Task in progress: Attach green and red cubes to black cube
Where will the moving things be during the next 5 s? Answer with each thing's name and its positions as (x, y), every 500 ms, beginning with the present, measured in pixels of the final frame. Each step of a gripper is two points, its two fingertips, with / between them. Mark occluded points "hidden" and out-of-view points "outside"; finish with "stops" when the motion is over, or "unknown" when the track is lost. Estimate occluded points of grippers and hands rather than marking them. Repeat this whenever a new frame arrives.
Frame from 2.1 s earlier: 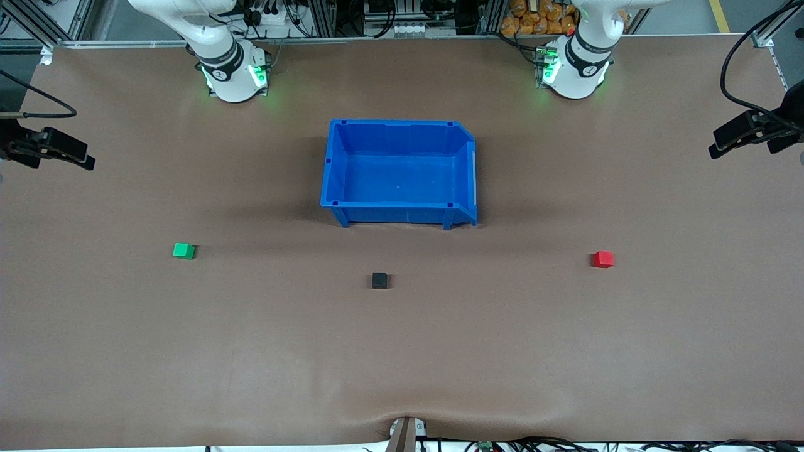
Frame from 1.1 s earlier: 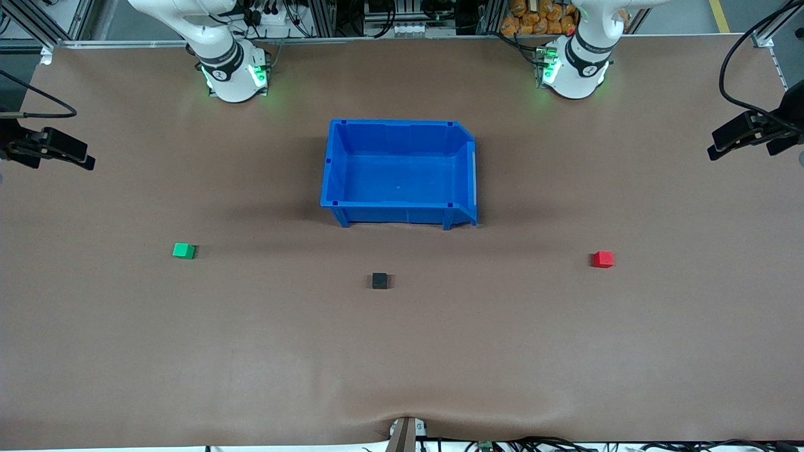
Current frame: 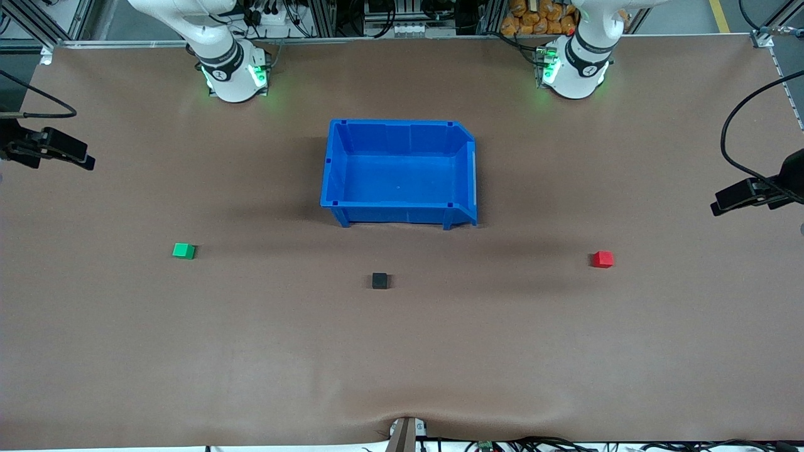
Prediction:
robot's left gripper: (717, 213)/(770, 206) (693, 222)/(744, 218) (675, 234)/(723, 229) (637, 267)/(677, 262) (615, 278)/(652, 274) (601, 271)/(636, 267) (589, 267)/(622, 265) (590, 265)/(618, 265) (593, 264)/(612, 265) (593, 265)/(606, 264) (588, 265)/(602, 263)
robot's right gripper: (41, 164)/(92, 165) (41, 164)/(92, 165) (41, 164)/(92, 165) (41, 164)/(92, 165) (41, 164)/(92, 165) (41, 164)/(92, 165) (41, 164)/(92, 165) (41, 164)/(92, 165) (42, 166)/(92, 167) (72, 191)/(118, 194) (112, 222)/(152, 224)

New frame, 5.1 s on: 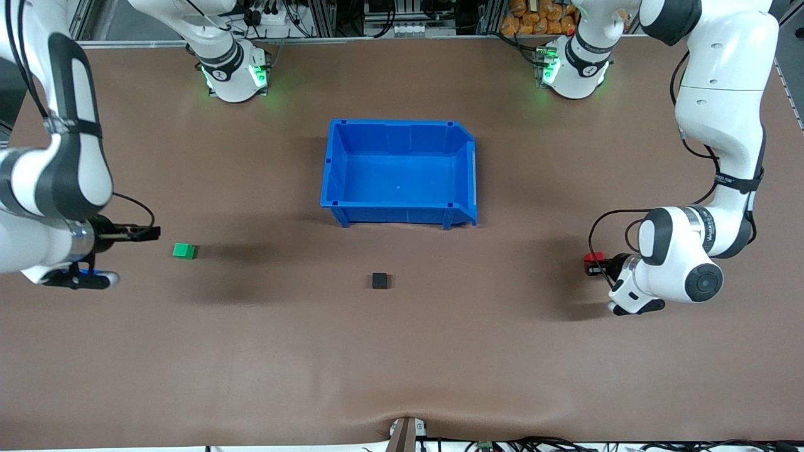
red cube: (594, 260) (587, 269) (558, 275) (515, 282) (467, 290) (432, 289) (412, 284) (406, 284) (406, 285) (402, 286) (399, 287)
robot's left gripper: (589, 266)/(602, 264) (586, 276)/(599, 271) (555, 283)/(564, 273) (517, 292)/(522, 278) (459, 300)/(461, 285) (433, 296)/(434, 281) (411, 290)/(412, 277) (408, 290)/(408, 276) (407, 291)/(408, 277) (403, 294)/(403, 280) (402, 296)/(402, 282)
robot's right gripper: (117, 227)/(157, 230) (122, 251)/(160, 252) (146, 264)/(180, 263) (167, 255)/(198, 254) (167, 249)/(194, 249) (175, 250)/(188, 250) (170, 265)/(184, 260) (223, 295)/(233, 282) (281, 306)/(288, 292) (271, 311)/(277, 297) (272, 309)/(278, 295)

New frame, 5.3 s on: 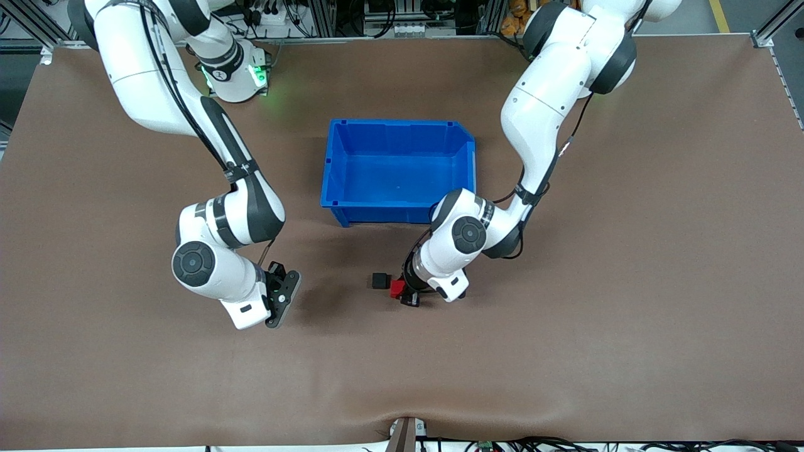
robot's left gripper: (400, 295)/(400, 282) (397, 293)/(397, 280) (396, 292)/(396, 279) (395, 291)/(395, 278) (402, 300)/(404, 275) (418, 307)/(425, 275) (442, 315)/(453, 283) (497, 324)/(519, 294) (576, 310)/(611, 288) (661, 268)/(708, 251) (700, 229)/(749, 212)
robot's right gripper: (277, 305)/(283, 291) (291, 299)/(297, 285) (311, 289)/(316, 275) (324, 279)/(327, 265) (332, 276)/(337, 263) (344, 285)/(349, 271) (354, 288)/(357, 275) (361, 291)/(364, 278) (364, 295)/(367, 280) (363, 304)/(370, 273) (352, 308)/(362, 275)

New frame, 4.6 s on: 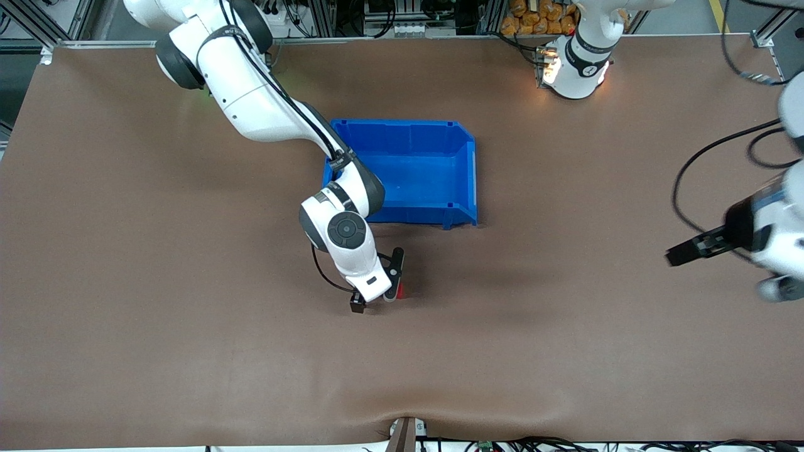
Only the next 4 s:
robot's left gripper: (674, 262)/(722, 245) (697, 219)/(746, 203) (707, 204)/(757, 192) (689, 180)/(738, 171) (713, 181)/(764, 171) (711, 170)/(762, 160) (711, 166)/(765, 163) (705, 166)/(760, 163) (703, 166)/(757, 164)
robot's right gripper: (363, 305)/(369, 273) (349, 306)/(360, 273) (290, 304)/(316, 274) (163, 300)/(203, 276) (82, 222)/(130, 212) (31, 166)/(80, 166) (23, 143)/(73, 147) (23, 136)/(74, 138) (29, 136)/(80, 138)

